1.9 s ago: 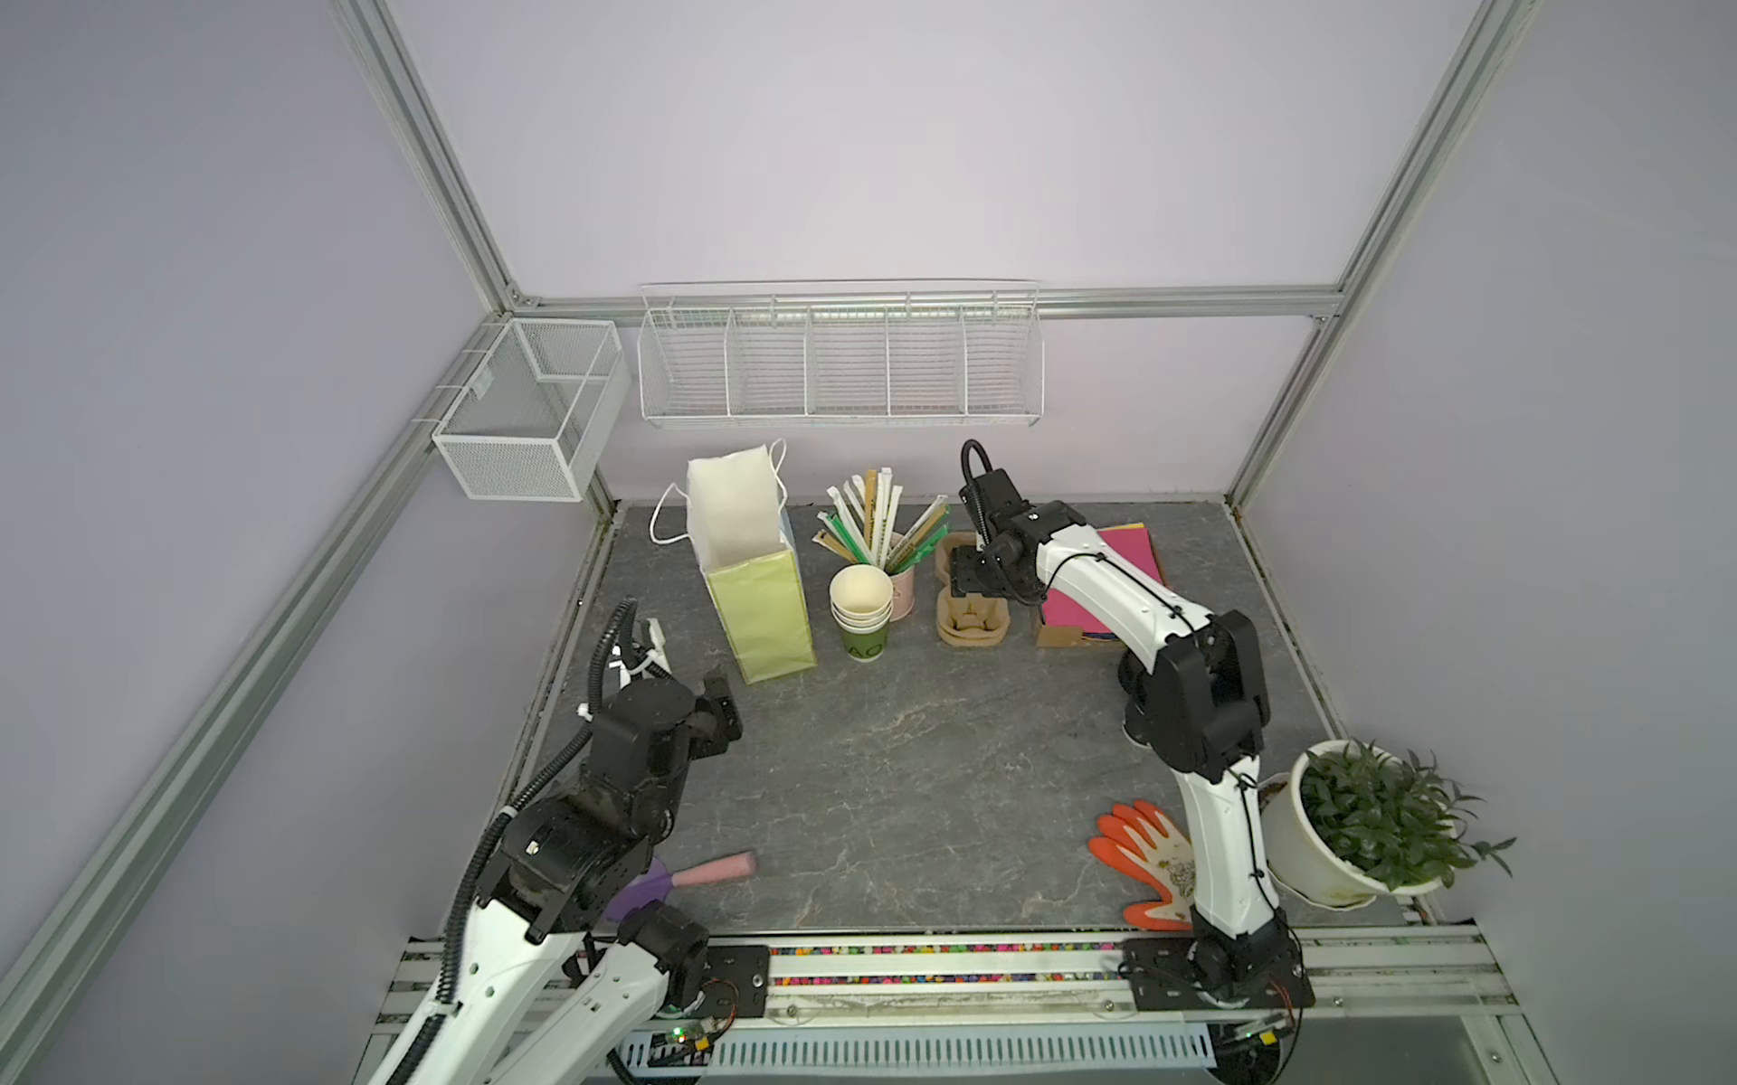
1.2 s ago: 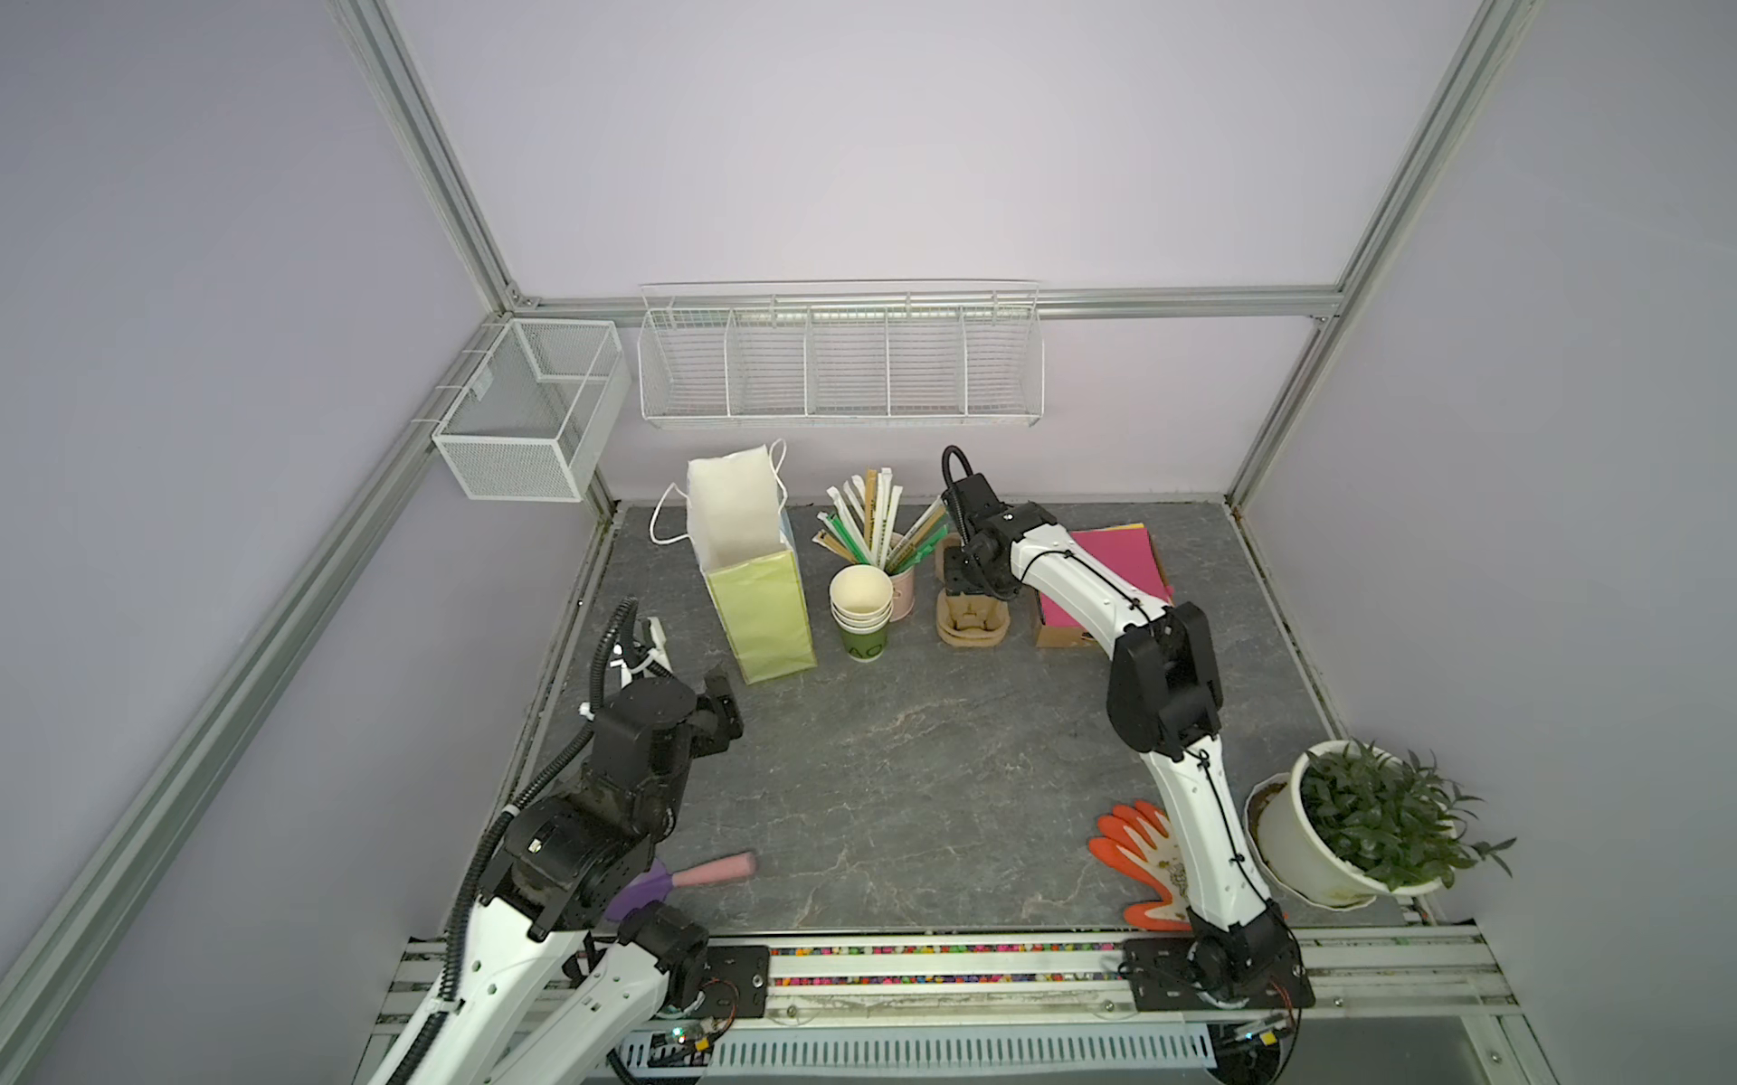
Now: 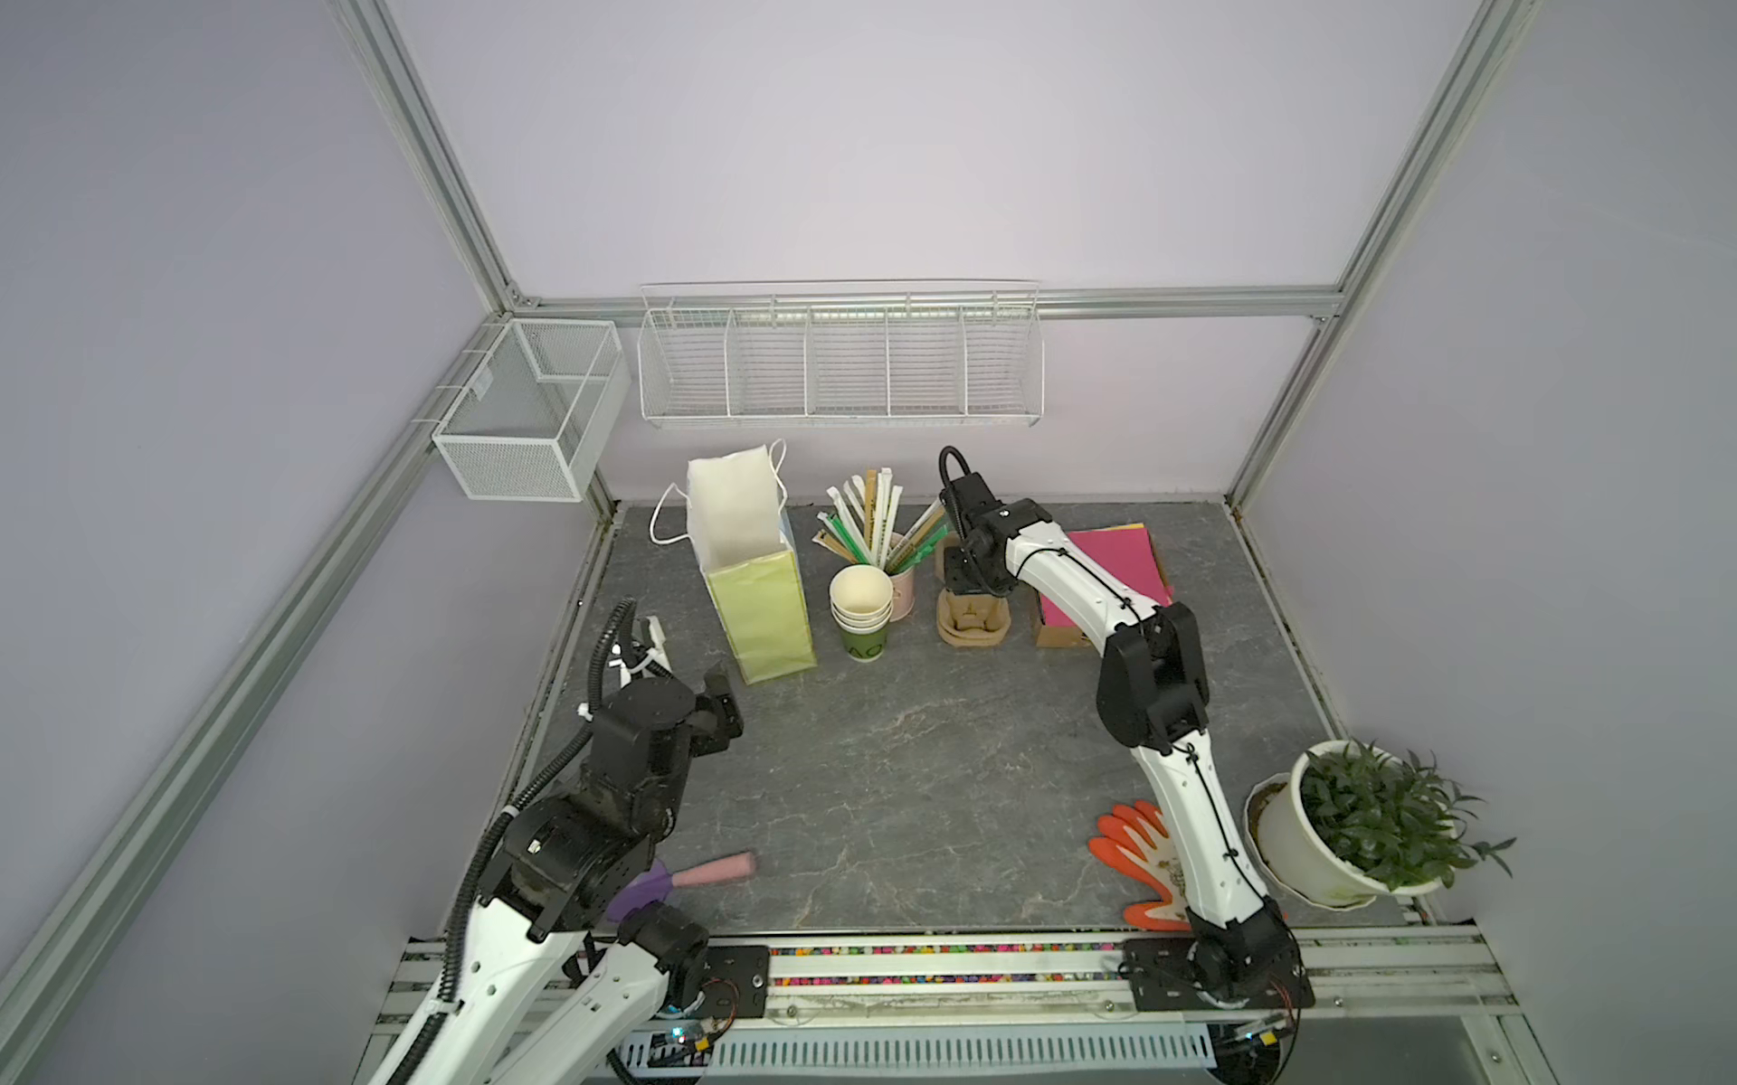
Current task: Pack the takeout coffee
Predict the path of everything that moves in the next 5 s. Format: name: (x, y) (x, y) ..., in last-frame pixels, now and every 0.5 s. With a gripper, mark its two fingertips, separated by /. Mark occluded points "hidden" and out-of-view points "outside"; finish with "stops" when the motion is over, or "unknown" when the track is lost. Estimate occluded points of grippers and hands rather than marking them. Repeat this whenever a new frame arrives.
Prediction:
brown pulp cup carrier: (972, 591) (972, 584) (997, 572) (1042, 613) (1065, 691) (1057, 698) stops
robot's left gripper: (652, 683)/(723, 668) (652, 683)/(723, 668) (651, 683)/(723, 667) (651, 685)/(721, 669) (650, 685)/(721, 669) (650, 685)/(721, 669) (651, 685)/(723, 669) (639, 613)/(713, 589) (654, 567)/(713, 537) (684, 575)/(726, 555) (688, 560)/(715, 548)
robot's right gripper: (961, 583)/(979, 582) (964, 581)/(980, 581) (972, 557)/(988, 557) (1044, 615)/(1063, 615) (1054, 694)/(1072, 694) (1044, 694)/(1062, 693) (1040, 692)/(1069, 689) (1036, 654)/(1103, 650) (1083, 695)/(1144, 687) (1100, 724)/(1161, 714) (1099, 733)/(1159, 723)

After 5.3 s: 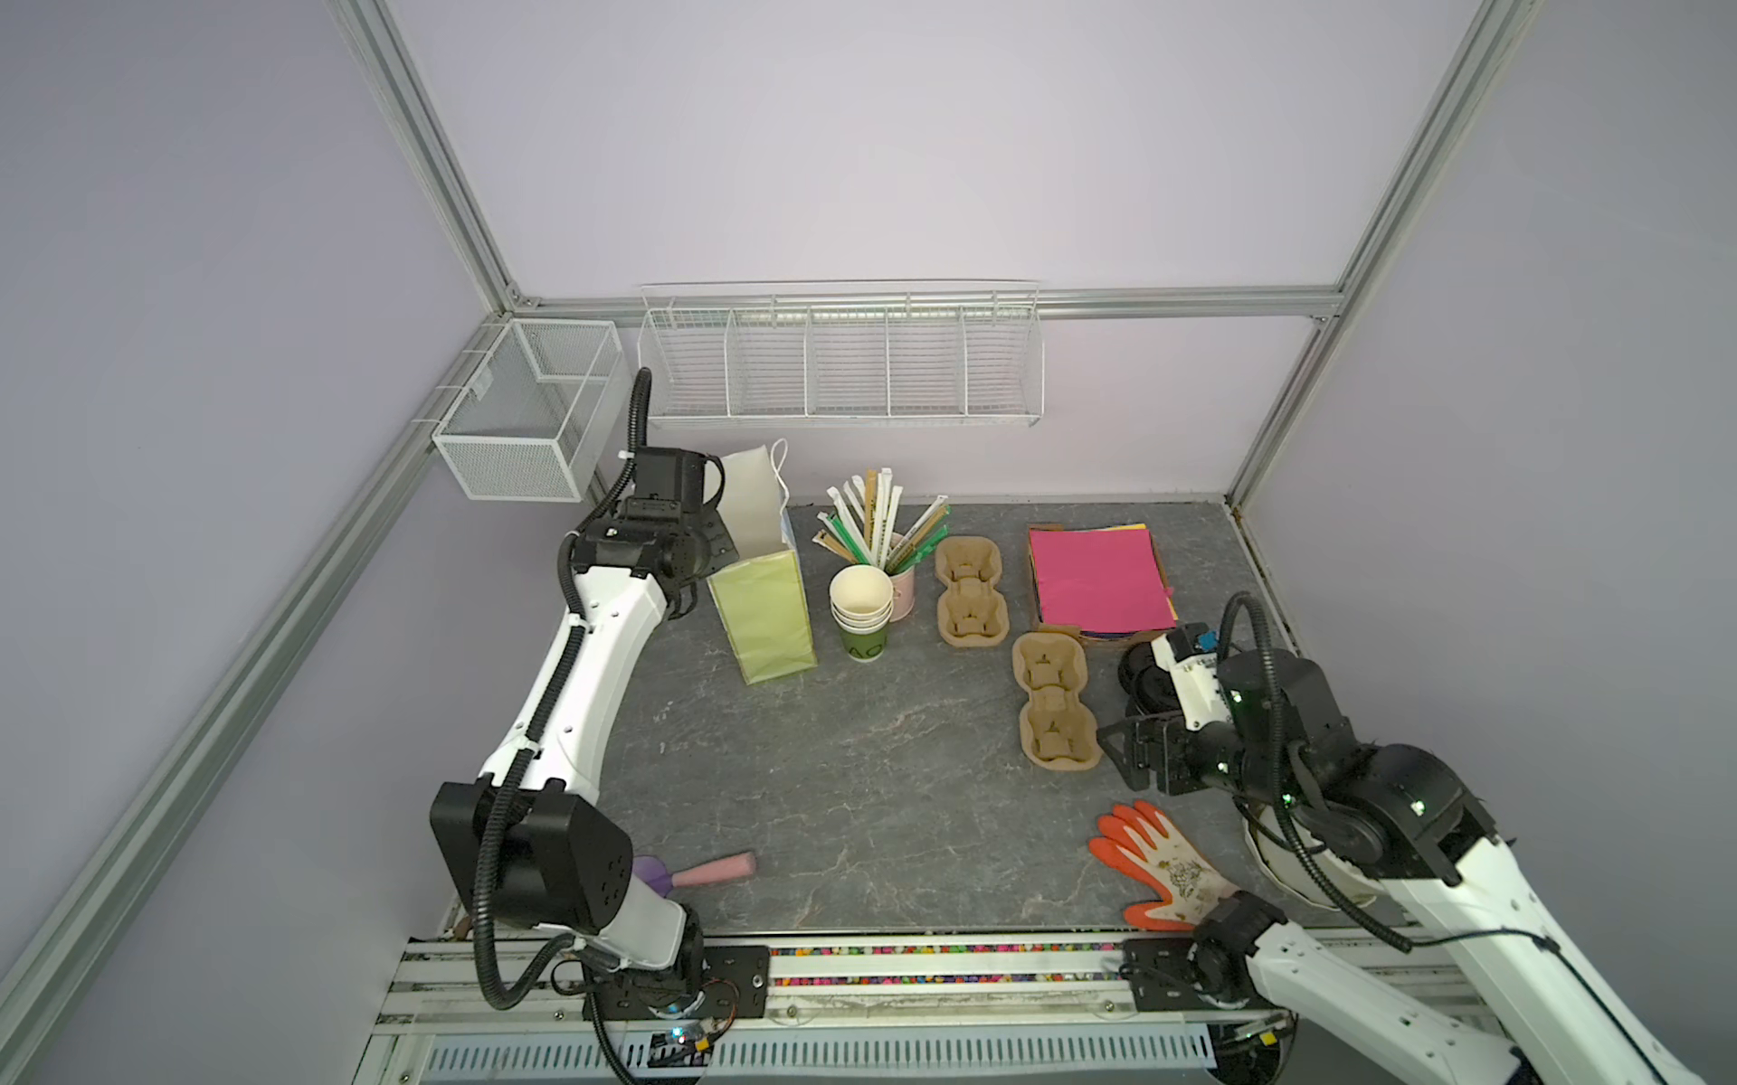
green and white paper bag: (752, 567) (714, 570) (714, 591) (768, 675) (877, 694) (939, 692) (958, 686) stops
robot's left gripper: (699, 553)/(704, 551) (674, 547)/(677, 546) (647, 616)/(650, 614) (714, 675)/(716, 673) (810, 693)/(813, 692) (888, 698)/(891, 697) (910, 698)/(913, 697) (918, 698)/(921, 697) (922, 702)/(925, 700) (913, 711)/(936, 699) (865, 639)/(926, 618)
robot's right gripper: (1098, 736)/(1158, 725) (1099, 740)/(1158, 729) (1072, 730)/(1128, 719) (1048, 719)/(1103, 708) (1051, 713)/(1106, 702) (1059, 714)/(1116, 703) (1049, 715)/(1108, 705) (1054, 710)/(1114, 701) (1059, 711)/(1121, 703) stops

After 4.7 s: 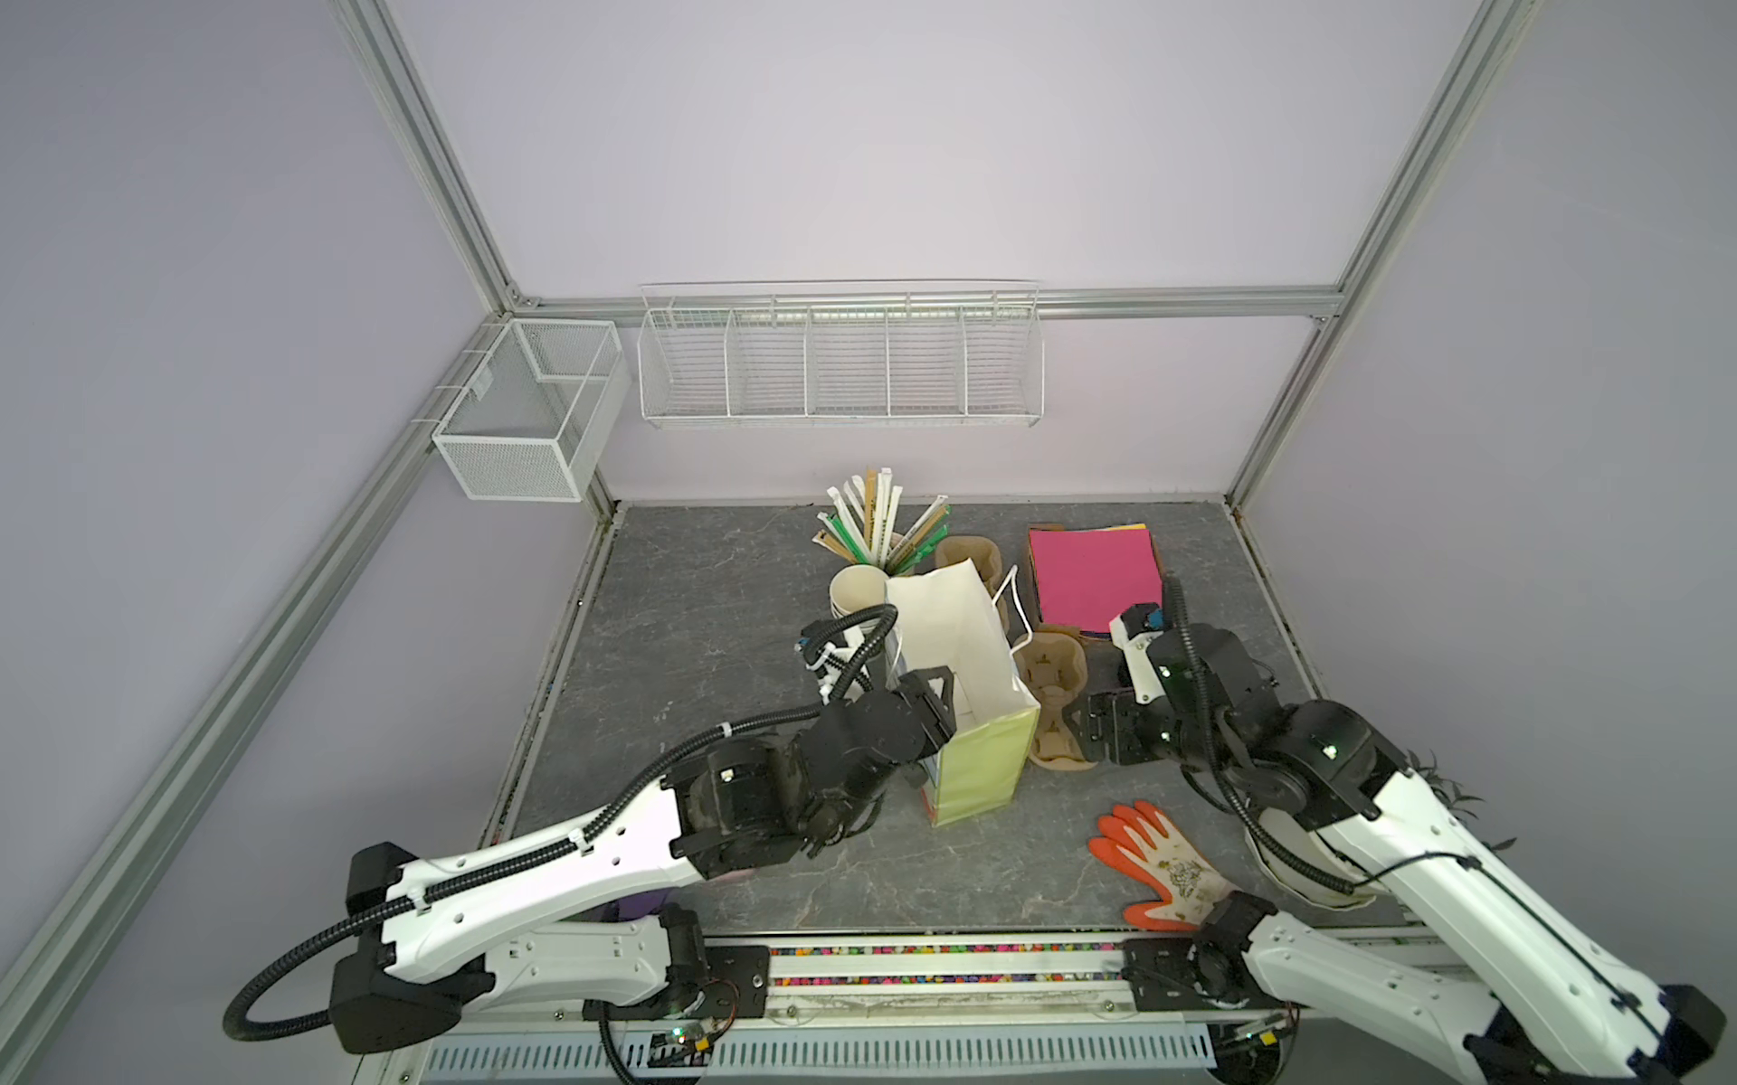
robot's left gripper: (904, 696)/(947, 675) (800, 624)/(868, 607) (787, 670)/(862, 678) (865, 668)/(933, 688) (878, 664)/(928, 679) (890, 667)/(893, 667) (862, 691)/(865, 692) (852, 720)/(854, 720) (872, 725)/(874, 725) stops
robot's right gripper: (1064, 714)/(1127, 706) (1066, 709)/(1132, 703) (1056, 687)/(1123, 687) (1071, 647)/(1135, 636) (1025, 631)/(1084, 609) (995, 617)/(1058, 594) (1018, 606)/(1040, 599) (1031, 631)/(1036, 630) (1027, 643)/(1032, 642) (1026, 621)/(1051, 618) (1039, 590)/(1046, 589)

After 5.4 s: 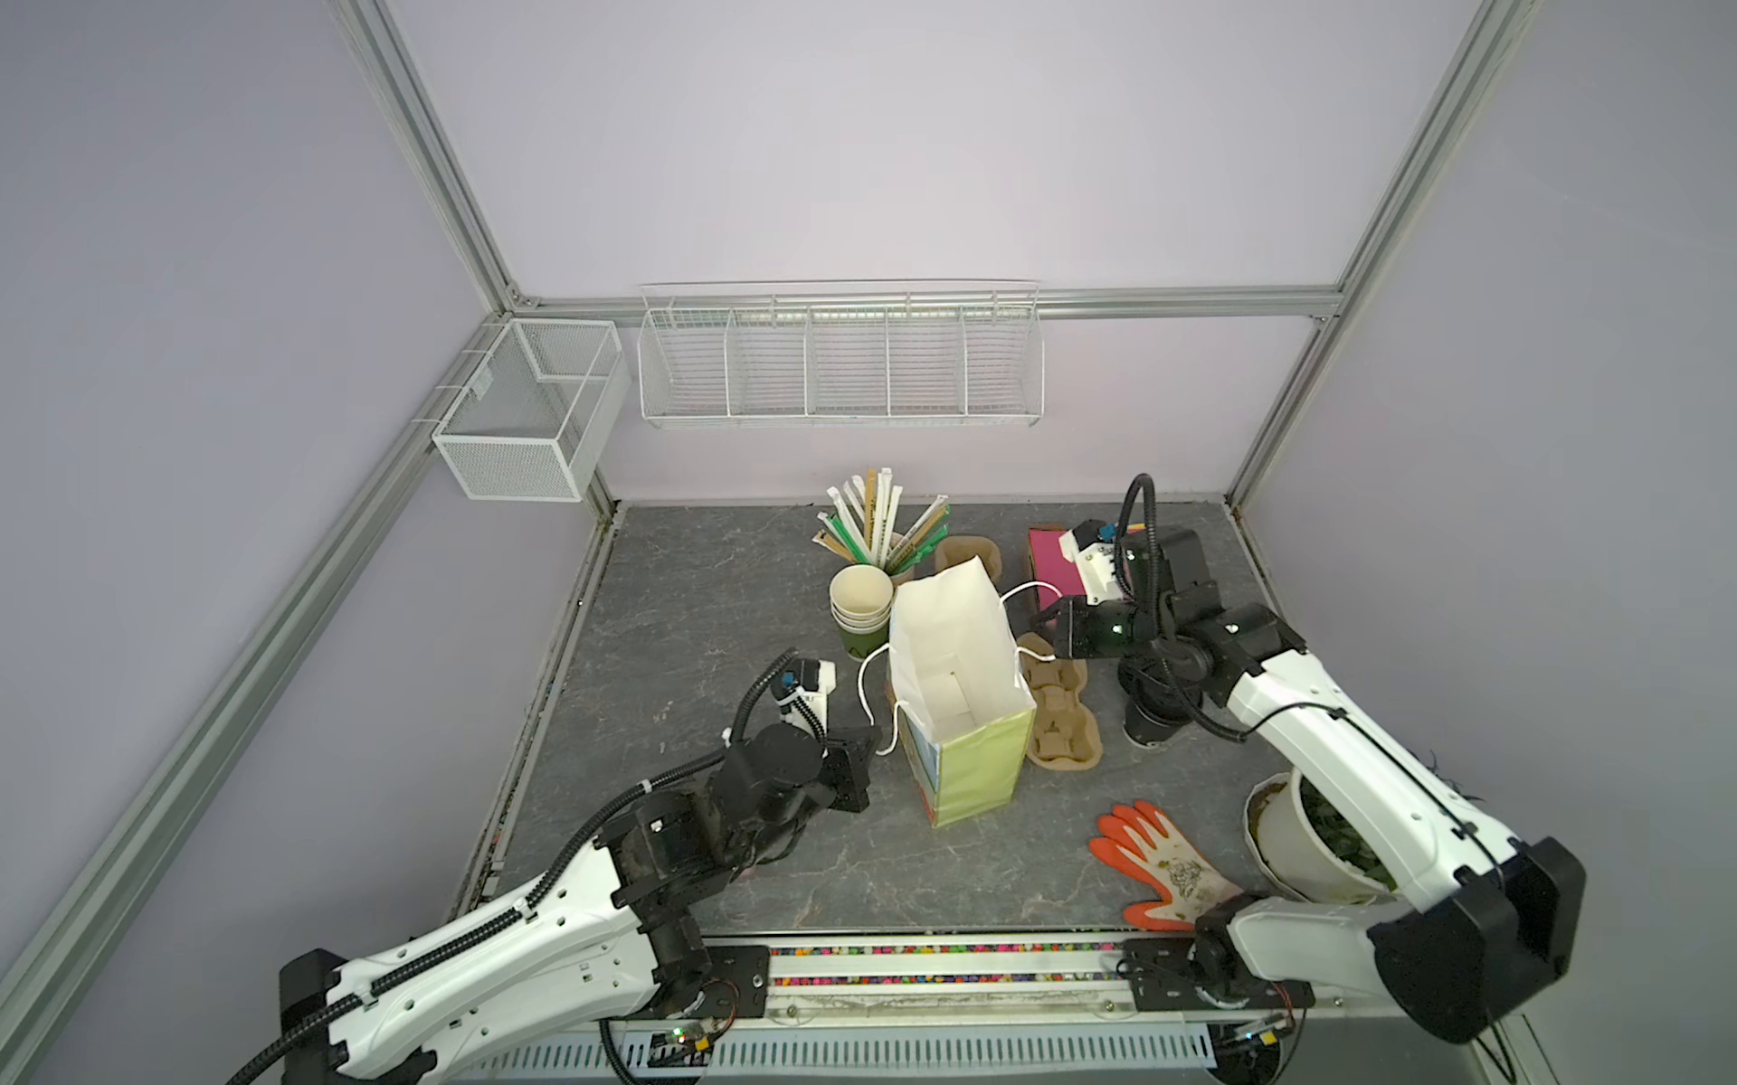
robot's left gripper: (875, 733)/(878, 733) (878, 732)/(881, 732) (863, 702)/(892, 704) (845, 668)/(886, 672) (753, 641)/(838, 653) (687, 652)/(782, 661) (661, 657)/(750, 644) (641, 665)/(729, 644) stops
robot's right gripper: (1029, 624)/(1033, 624) (1018, 628)/(1026, 628) (1024, 594)/(1054, 592) (1028, 578)/(1070, 573) (1083, 592)/(1151, 594) (1051, 658)/(1106, 665) (1041, 675)/(1082, 679) (1039, 687)/(1073, 689) (1039, 694)/(1067, 694) (1042, 697)/(1064, 697) (1054, 688)/(1073, 689)

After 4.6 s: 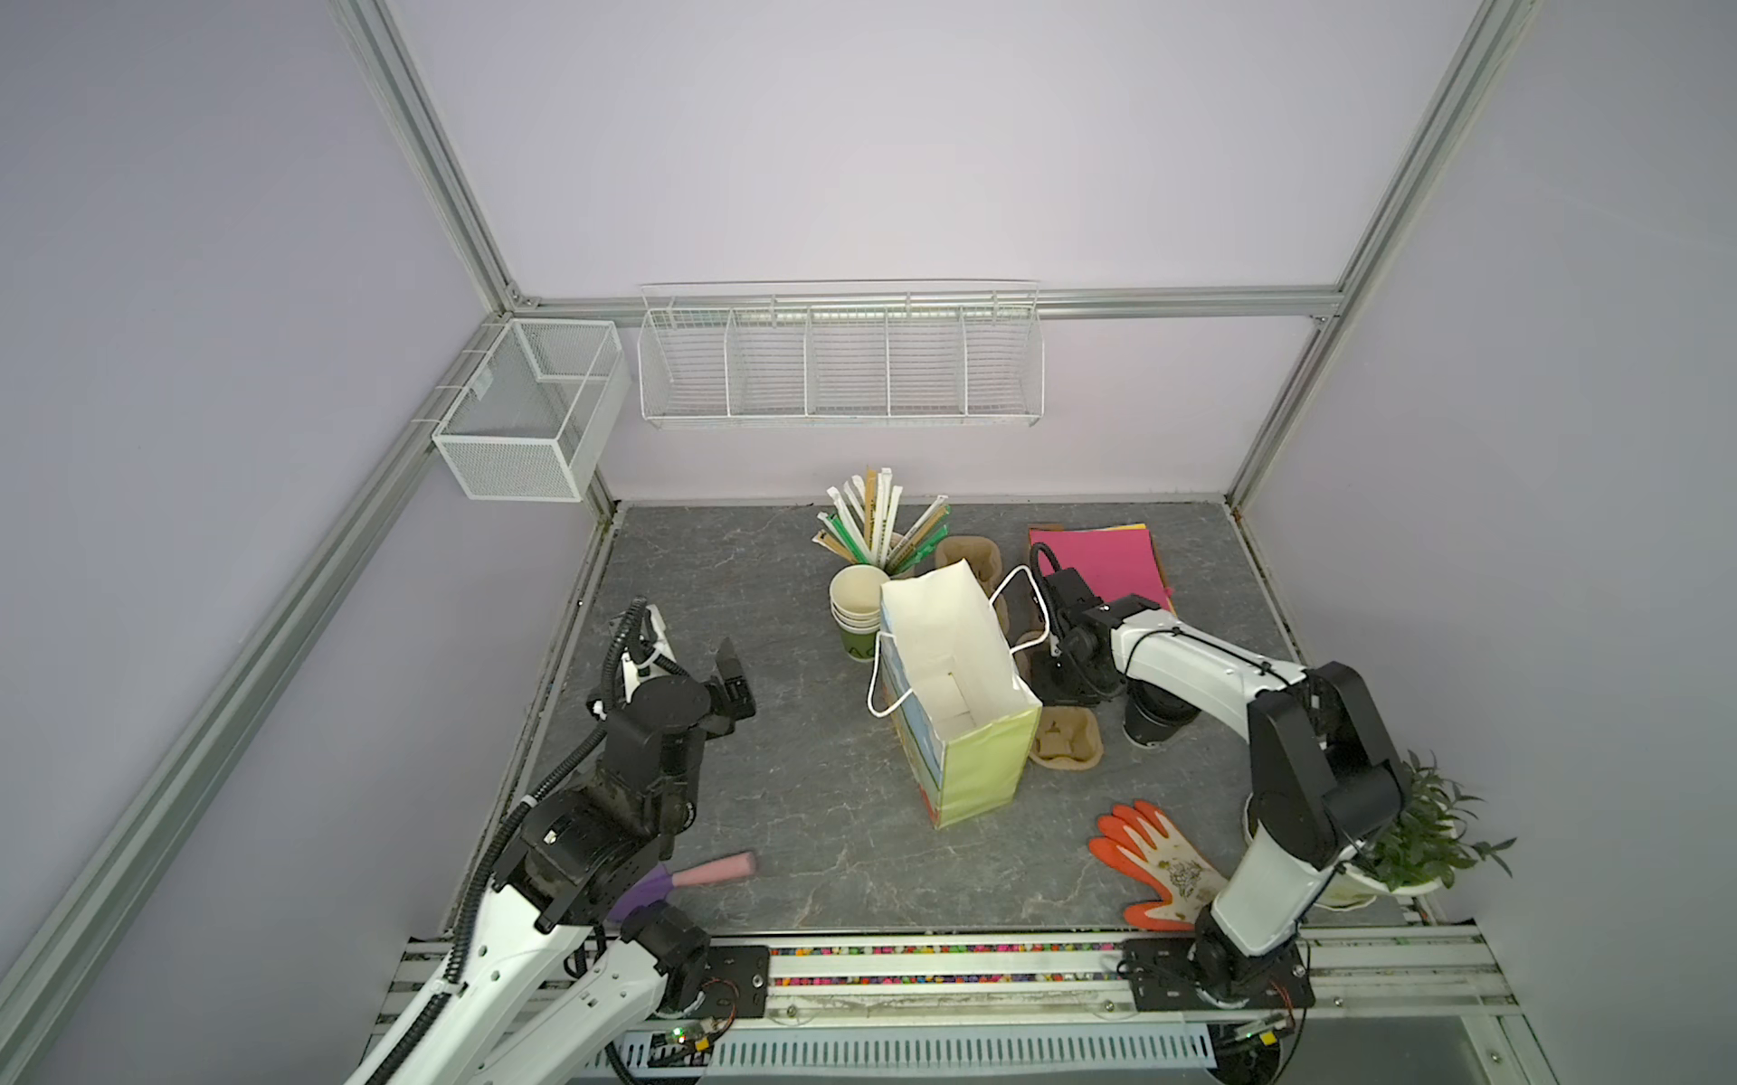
brown pulp cup carrier: (1053, 700) (1069, 686) (1076, 651) (1083, 613) (1070, 584) (964, 591) (946, 611) (951, 631) (957, 634) stops
robot's right gripper: (1043, 697)/(1063, 697) (1059, 681)/(1079, 682) (1101, 627)/(1121, 629) (1133, 596)/(1154, 597) (1047, 583)/(1068, 579) (940, 592)/(961, 585) (934, 609)/(954, 601) (941, 631)/(958, 623) (944, 634)/(961, 627) (951, 623)/(970, 617) (952, 641)/(971, 636)

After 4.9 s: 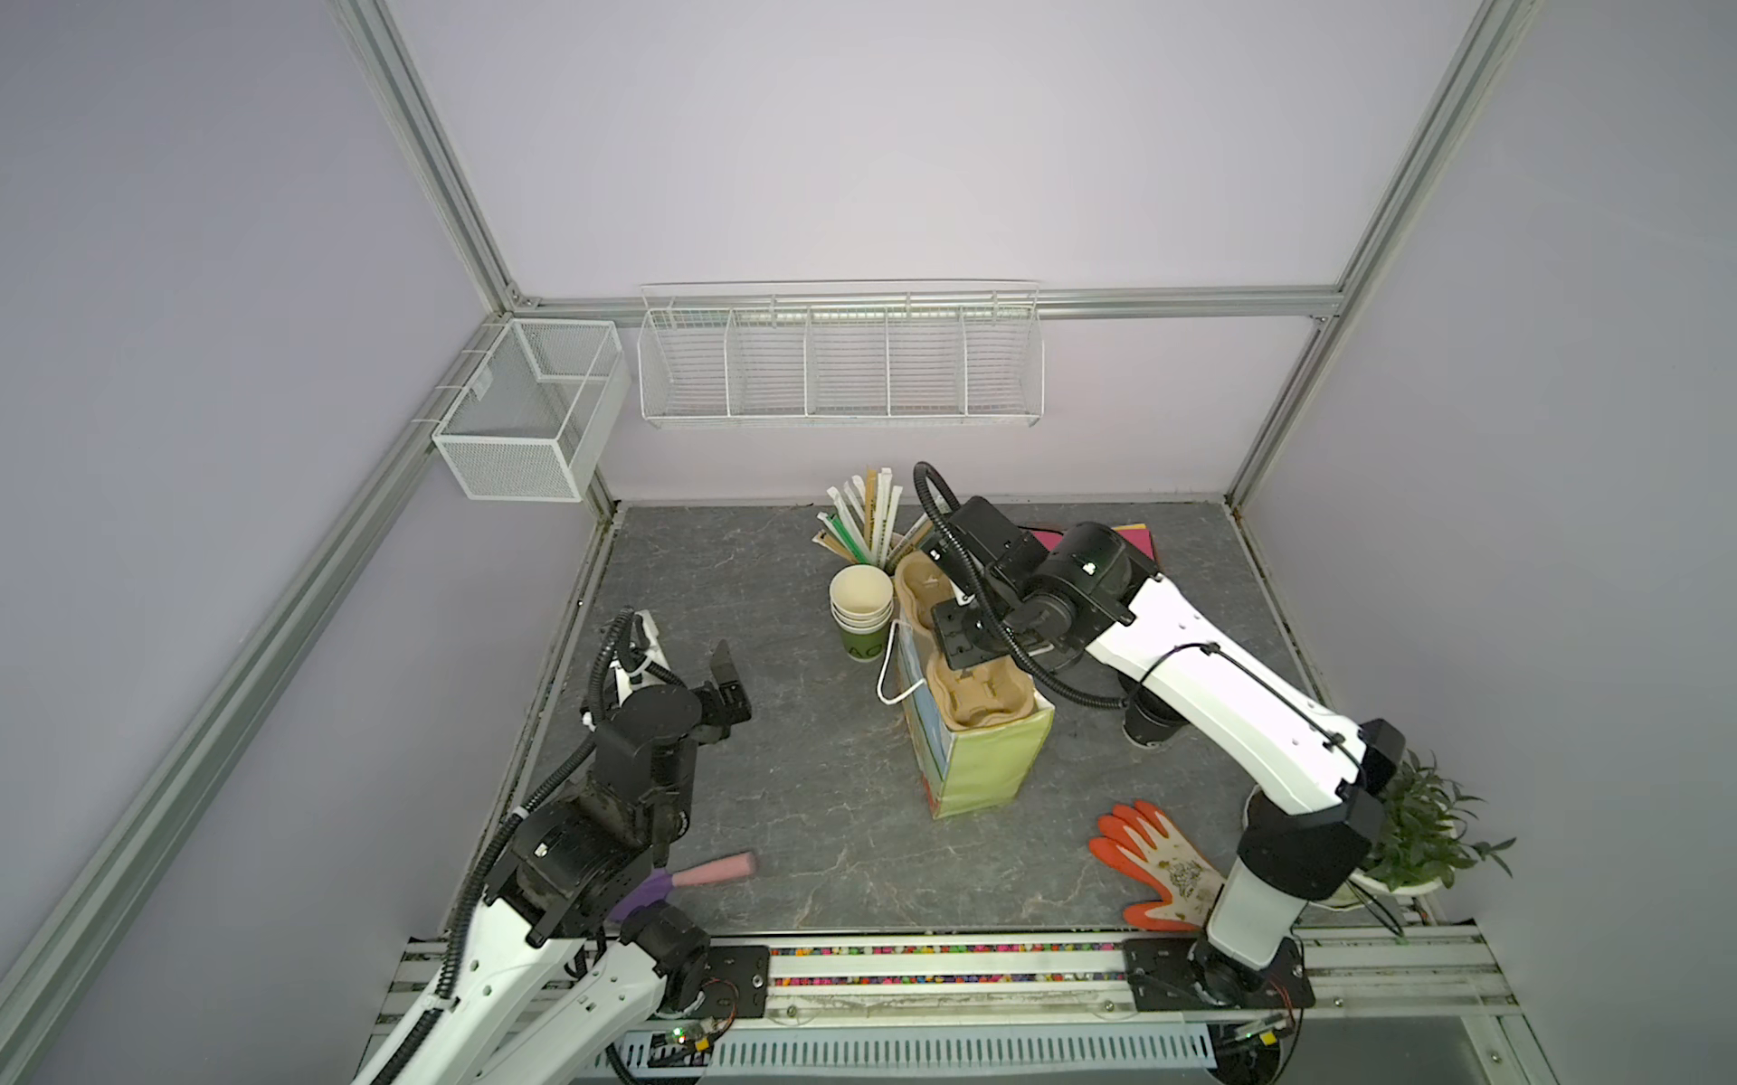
robot's left gripper: (634, 670)/(723, 647) (634, 671)/(722, 648) (634, 671)/(723, 648) (635, 671)/(723, 648) (635, 671)/(723, 648) (698, 657)/(777, 641) (826, 644)/(877, 639) (872, 648)/(898, 647) (882, 654)/(884, 654) (895, 681)/(897, 681) (886, 680)/(888, 680)

